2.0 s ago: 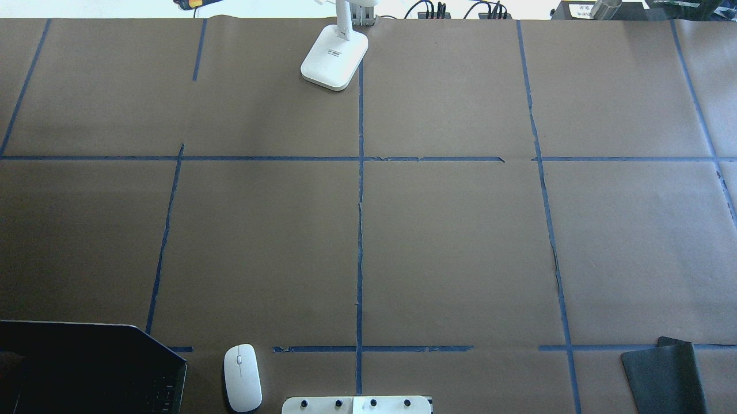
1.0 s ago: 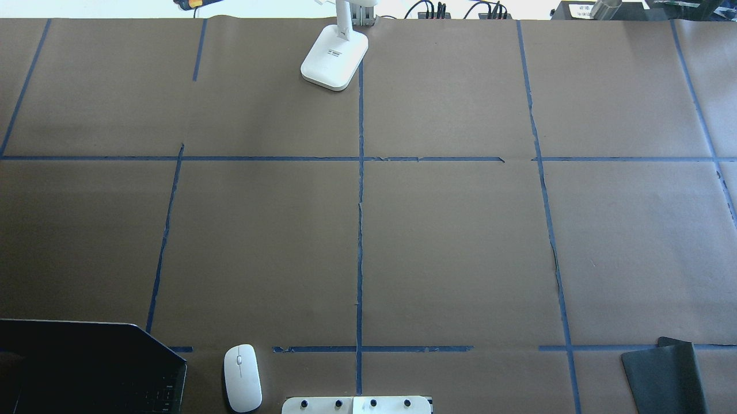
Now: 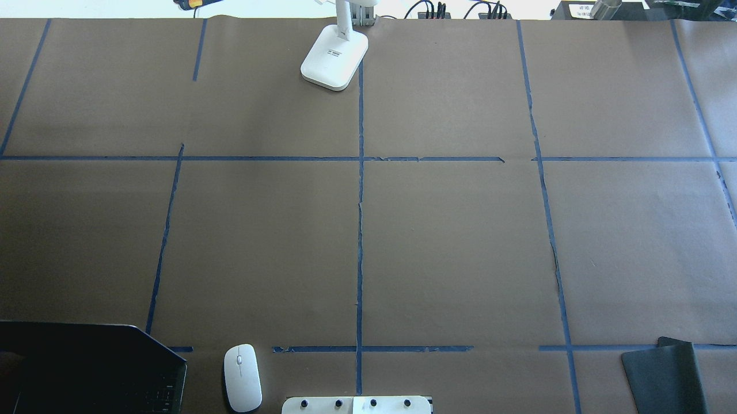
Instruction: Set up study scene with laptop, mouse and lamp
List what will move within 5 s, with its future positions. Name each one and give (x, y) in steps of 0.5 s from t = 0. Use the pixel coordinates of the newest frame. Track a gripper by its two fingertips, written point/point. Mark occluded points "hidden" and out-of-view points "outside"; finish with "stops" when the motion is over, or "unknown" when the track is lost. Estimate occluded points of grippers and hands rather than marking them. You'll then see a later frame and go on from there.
robot's left gripper: outside (16, 189)/(14, 232) (67, 253)/(52, 303) (88, 289)/(67, 342) (79, 302)/(57, 355) (62, 290)/(48, 341) (50, 272)/(44, 327) (46, 288)/(30, 347) (49, 297)/(32, 355) (52, 308)/(37, 357) (50, 330)/(48, 334)

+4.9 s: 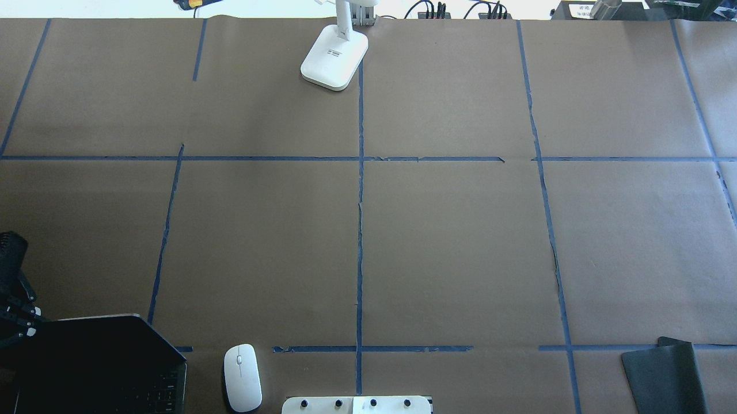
open gray laptop: (89, 385) (94, 372) (108, 317) (146, 225) (201, 162) (253, 135) (266, 135) stops
robot's left gripper: (49, 328)/(46, 338) (52, 310)/(50, 314) (63, 244)/(61, 247) (117, 153)/(116, 156) (185, 88)/(185, 91) (247, 65)/(247, 67) (260, 67)/(261, 69) (260, 57)/(261, 67) (212, 51)/(213, 68) (107, 55)/(112, 88) outside/(24, 106)

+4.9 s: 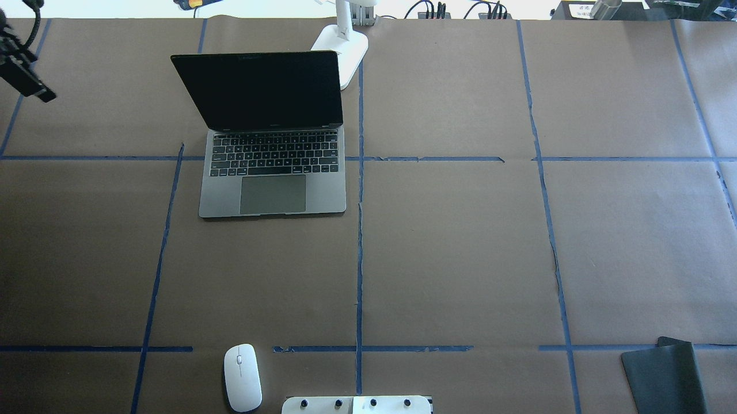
black mouse pad: (666, 384) (666, 384) (666, 384) (666, 384) (666, 384) (666, 384) (666, 384) (665, 385) (658, 385) (620, 366) (547, 314)
robot's left gripper: (28, 67)/(47, 101) outside outside outside outside outside outside stops
robot's right gripper: outside outside (698, 253)/outside (690, 305)/(731, 308) (700, 333)/outside (680, 347)/(718, 347) (675, 357)/(709, 355) (678, 359)/(696, 358) (681, 357)/(682, 357) (642, 336)/(642, 336) (565, 279)/(566, 279)

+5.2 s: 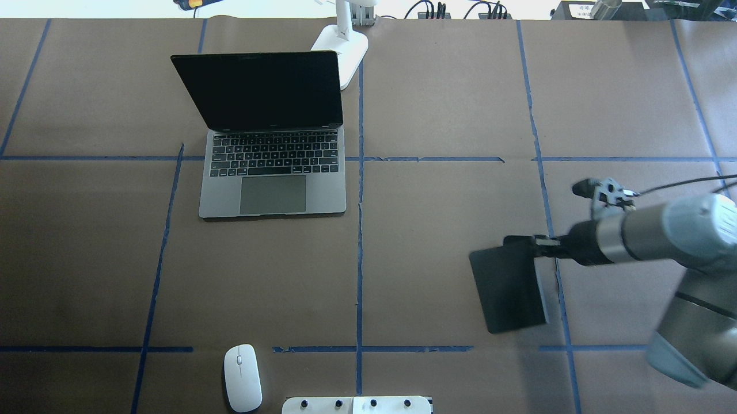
black mouse pad: (509, 284) (418, 221) (384, 183) (386, 167) stops
robot's left gripper: outside outside outside outside outside outside/(7, 154) (79, 191)/(122, 200) (153, 260)/(199, 265) (184, 328)/(233, 322) (202, 368)/(252, 354) (208, 382)/(258, 368)
robot's right gripper: (525, 250)/(526, 250) (426, 184)/(427, 185) (398, 147)/(398, 147) (405, 135)/(406, 136) (403, 134)/(424, 139) (447, 122)/(486, 125) (552, 113)/(595, 105) (691, 139)/(733, 123) outside outside outside

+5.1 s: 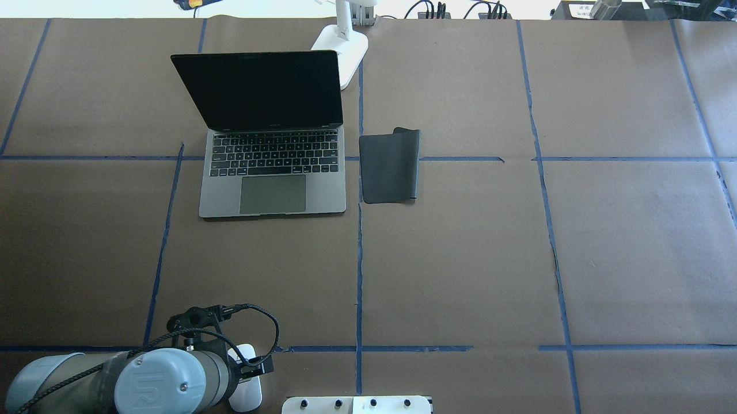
white computer mouse: (243, 377) (244, 377) (248, 371) (275, 335) (336, 260) (375, 202) (389, 180) (384, 176) stops
robot's left gripper: (210, 382)/(259, 368) (221, 381)/(268, 369) (231, 378)/(262, 370) (258, 339)/(289, 334) (323, 256)/(354, 253) (364, 193)/(394, 191) (376, 174)/(404, 174) (369, 171)/(398, 171) (361, 163)/(401, 160) (338, 175)/(380, 171) (272, 195)/(319, 197)

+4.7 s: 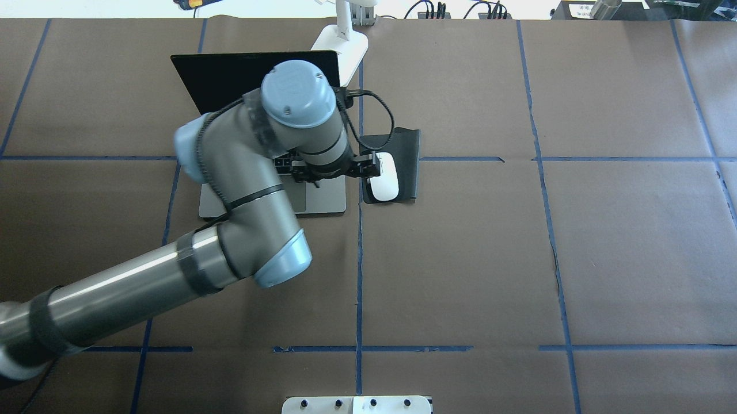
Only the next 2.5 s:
robot's left gripper: (318, 184)/(362, 181) (220, 199)/(266, 208) (61, 180)/(106, 200) outside outside outside

